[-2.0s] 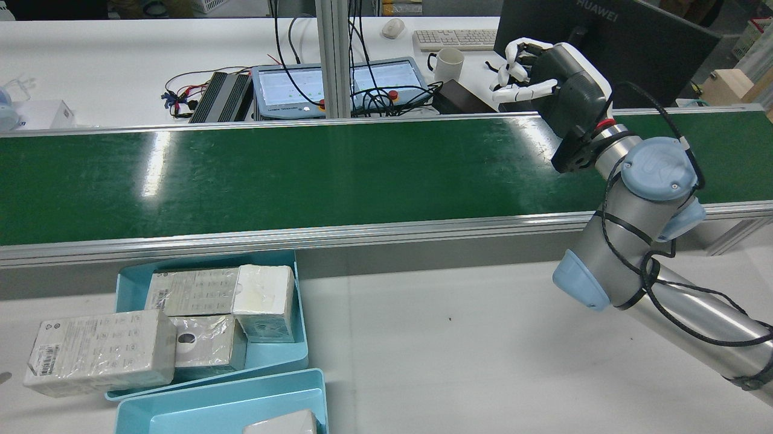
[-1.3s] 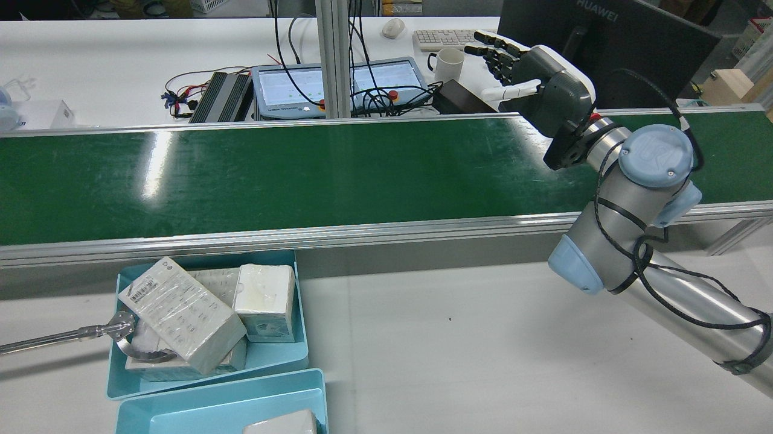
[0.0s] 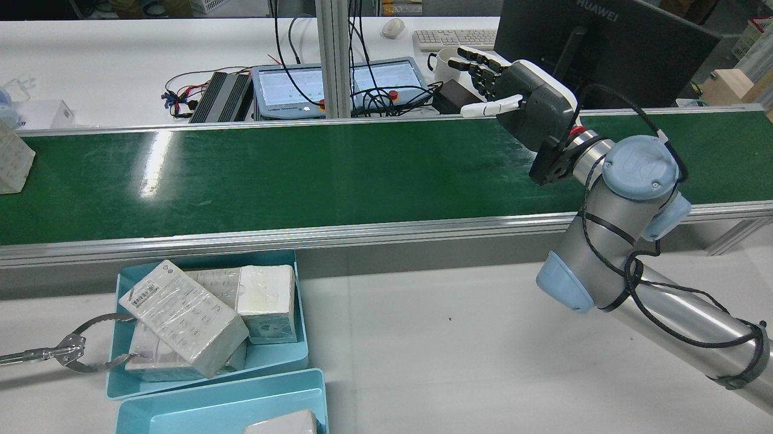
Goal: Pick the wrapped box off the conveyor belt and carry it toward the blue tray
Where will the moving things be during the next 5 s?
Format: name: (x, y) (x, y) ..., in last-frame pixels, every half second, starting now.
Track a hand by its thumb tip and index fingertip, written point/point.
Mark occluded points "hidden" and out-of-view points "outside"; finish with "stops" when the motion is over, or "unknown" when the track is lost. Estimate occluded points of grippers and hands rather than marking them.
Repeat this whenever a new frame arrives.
tall wrapped white box: (6, 154) (15, 143) (26, 137) (40, 136) (62, 134) (84, 134) (109, 133) (133, 132) (157, 132) (183, 130) (208, 128)
blue plastic tray: (208, 323) (208, 323) (206, 323) (89, 347) (4, 376) hidden hidden hidden hidden hidden hidden
blue plastic tray: (222, 416) (222, 416) (222, 416) (222, 416) (222, 416) (222, 416) (224, 403) (228, 374) (233, 344) (233, 338) (233, 338)
wrapped box with barcode: (184, 317) (184, 317) (183, 316) (63, 339) hidden hidden hidden hidden hidden hidden hidden
wrapped white box: (265, 303) (265, 303) (263, 303) (152, 309) hidden hidden hidden hidden hidden hidden hidden
wrapped printed box: (196, 297) (196, 297) (194, 297) (79, 316) hidden hidden hidden hidden hidden hidden hidden
wrapped printed box: (186, 347) (186, 347) (184, 348) (66, 375) hidden hidden hidden hidden hidden hidden hidden
wrapped white box: (281, 427) (281, 427) (281, 427) (281, 427) (281, 427) (281, 427) (283, 409) (285, 369) (288, 329) (291, 318) (289, 319)
metal grabber tool: (66, 347) (63, 337) (63, 322) hidden hidden hidden hidden hidden (123, 406) hidden hidden
five-fingered robot hand: (461, 111)/(458, 49) (452, 122)/(440, 58) (449, 121)/(438, 56) (444, 124)/(433, 59) (440, 125)/(429, 60) (440, 115)/(431, 47) (441, 115)/(434, 46) (437, 117)/(431, 50) stops

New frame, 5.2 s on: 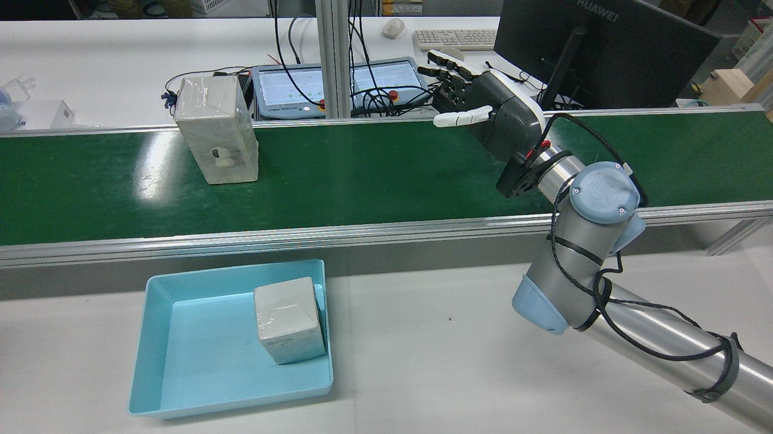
tall wrapped white box: (216, 128) (241, 128) (265, 127) (287, 127) (311, 125) (334, 124) (358, 124) (378, 123) (370, 117) (357, 111) (297, 167)
five-fingered robot hand: (434, 121)/(428, 54) (429, 130)/(425, 62) (428, 131)/(424, 64) (428, 130)/(425, 62) (415, 134)/(414, 66) (401, 138)/(404, 70) (391, 142)/(394, 75) (372, 140)/(383, 80) (361, 140)/(370, 77) (351, 140)/(356, 73) (296, 204)/(298, 122)

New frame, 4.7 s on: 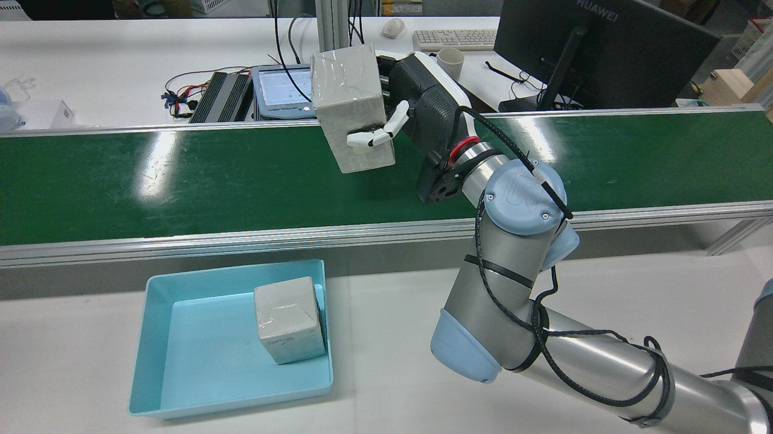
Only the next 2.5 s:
tall wrapped white box: (353, 108) (269, 196) (221, 237) (181, 267) (172, 279) (217, 310)
five-fingered robot hand: (348, 140)/(351, 71) (271, 236)/(271, 147) (223, 283)/(222, 187) (182, 317)/(181, 218) (161, 311)/(174, 187) (158, 301)/(178, 175)

